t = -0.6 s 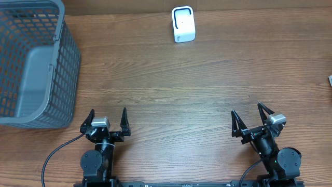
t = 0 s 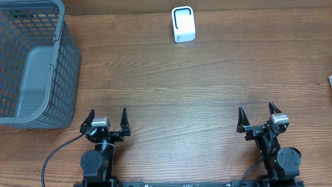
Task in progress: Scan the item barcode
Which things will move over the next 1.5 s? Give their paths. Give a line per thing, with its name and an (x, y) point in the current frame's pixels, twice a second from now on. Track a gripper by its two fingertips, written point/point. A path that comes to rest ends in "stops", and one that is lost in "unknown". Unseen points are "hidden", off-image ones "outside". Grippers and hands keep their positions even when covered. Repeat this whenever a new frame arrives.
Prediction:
robot's right gripper: (241, 108)/(269, 103) (246, 106)/(276, 103) stops

